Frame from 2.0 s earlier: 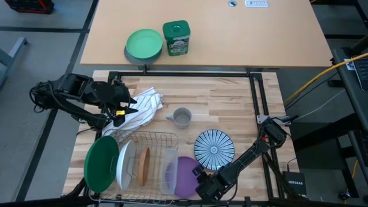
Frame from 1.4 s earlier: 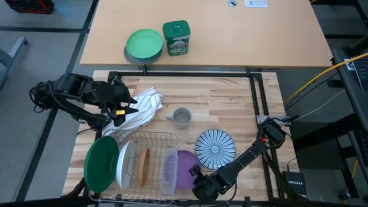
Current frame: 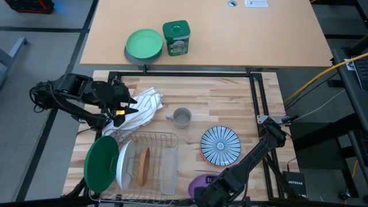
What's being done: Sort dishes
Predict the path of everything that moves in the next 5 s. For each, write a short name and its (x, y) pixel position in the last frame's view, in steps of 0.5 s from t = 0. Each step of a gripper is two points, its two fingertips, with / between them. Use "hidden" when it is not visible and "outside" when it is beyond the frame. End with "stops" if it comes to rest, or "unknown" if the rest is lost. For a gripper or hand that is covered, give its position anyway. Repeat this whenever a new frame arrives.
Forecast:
purple plate: (208, 191) (205, 195) (183, 195) (161, 180) (135, 170) (131, 165) (133, 162) (131, 163) (132, 164) (132, 166) (132, 169)
robot's left gripper: (137, 103)/(138, 110) (126, 111)/(124, 118) (111, 106)/(108, 114) (106, 105)/(103, 112) stops
robot's right gripper: outside (193, 202)/(193, 202) (171, 192)/(171, 192) (150, 172)/(151, 172) (129, 151)/(129, 151) (130, 146)/(130, 146) (133, 142)/(133, 142) (129, 147)/(129, 147) (132, 148)/(132, 148) (131, 148)/(131, 149) (131, 151)/(132, 151)

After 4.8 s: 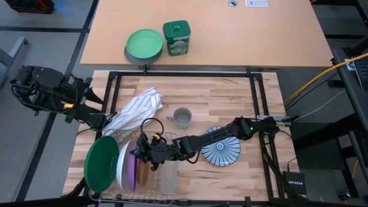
robot's left gripper: (106, 105)/(103, 112) (106, 105)/(103, 112) (106, 105)/(103, 112) (106, 105)/(103, 112) (106, 105)/(103, 112) (106, 105)/(103, 112) (106, 105)/(103, 112) (110, 102)/(106, 110) (138, 110)/(136, 118) (178, 121)/(177, 129) (199, 128)/(199, 135)
robot's right gripper: (131, 151)/(131, 151) (132, 152)/(133, 152) (131, 151)/(131, 152) (135, 149)/(136, 150) (133, 148)/(136, 151) (134, 146)/(136, 149) (146, 137)/(150, 137) (177, 130)/(182, 128) (199, 134)/(202, 129) (226, 129)/(227, 124) (241, 137)/(243, 133)

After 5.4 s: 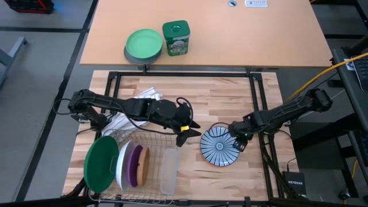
blue and white striped plate: (220, 146) (217, 147) (216, 148) (216, 148) (216, 148) (213, 149) (212, 149) (211, 149) (211, 150) (210, 150) (204, 154)
orange patterned plate: (220, 148) hidden hidden hidden hidden (216, 149) (215, 149) (215, 149) (215, 150) (214, 150) (207, 153)
robot's left gripper: (200, 128)/(201, 135) (200, 128)/(201, 135) (200, 128)/(201, 135) (200, 128)/(200, 135) (200, 133)/(199, 141) (200, 134)/(199, 142) (204, 143)/(202, 151) (201, 150)/(199, 157) (203, 150)/(201, 157) (201, 148)/(199, 155) (200, 149)/(199, 155)
robot's right gripper: (240, 144)/(242, 140) (235, 145)/(237, 142) (233, 146)/(235, 143) (231, 144)/(235, 142) (230, 145)/(234, 144) (228, 144)/(231, 143) (225, 145)/(229, 144) (224, 145)/(228, 144) (224, 145)/(227, 144) (223, 145)/(226, 145) (212, 148)/(215, 148)

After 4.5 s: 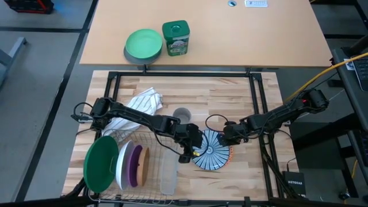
blue and white striped plate: (210, 150) (204, 154) (197, 157) (192, 160) (194, 160) (191, 162) (189, 164) (188, 162) (188, 161) (190, 162) (194, 161)
orange patterned plate: (214, 150) (207, 153) (200, 156) (195, 159) hidden hidden hidden hidden hidden hidden hidden
robot's right gripper: (223, 145)/(226, 145) (212, 148)/(215, 148) (206, 149)/(209, 150) (204, 150)/(207, 150) (207, 156)/(210, 157) (203, 156)/(206, 157) (202, 155)/(205, 156) (202, 155)/(203, 155) (203, 154)/(203, 154) (204, 157)/(205, 157) (210, 155)/(211, 155)

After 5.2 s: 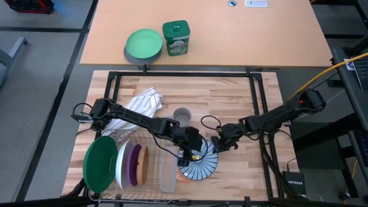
blue and white striped plate: (197, 159) (198, 158) (199, 161) (201, 161) (201, 162) (201, 160) (200, 158) (202, 159) (205, 152) (209, 129) (197, 83)
robot's left gripper: (200, 152)/(198, 159) (205, 142)/(204, 149) (205, 133)/(206, 139) (201, 135)/(203, 141) (199, 143)/(200, 148) (199, 146)/(200, 149) (199, 145)/(199, 145) (200, 145)/(200, 145) (203, 139)/(203, 139) (203, 117)/(203, 117) (187, 74)/(187, 74)
robot's right gripper: (213, 153)/(213, 153) (214, 151)/(214, 151) (215, 152)/(215, 152) (216, 151)/(216, 151) (215, 150)/(215, 150) (215, 148)/(215, 147) (215, 147)/(215, 147) (218, 151)/(218, 150) (226, 138)/(226, 139) (233, 112)/(232, 114) (241, 92)/(238, 95)

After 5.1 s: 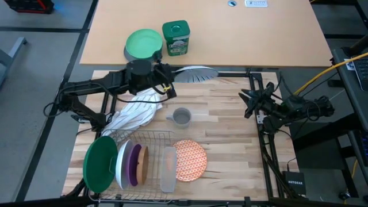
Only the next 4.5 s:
blue and white striped plate: (194, 74) (190, 72) (193, 79) (194, 86) (193, 87) (191, 96) (189, 104) (185, 108) (178, 108) (172, 109)
robot's left gripper: (184, 69)/(184, 69) (184, 69)/(184, 69) (187, 77)/(187, 77) (188, 85)/(188, 85) (188, 88)/(187, 89) (186, 88)/(187, 95) (179, 96)/(180, 103) (168, 107)/(171, 115) (158, 112)/(162, 120) (128, 101)/(129, 109)
robot's right gripper: (241, 90)/(238, 94) (229, 87)/(226, 90) (214, 81)/(210, 84) (207, 79)/(204, 82) (204, 82)/(203, 83) (203, 83)/(201, 85) (199, 91)/(198, 93) (199, 100)/(198, 102) (200, 106)/(199, 108) (185, 111)/(185, 112)

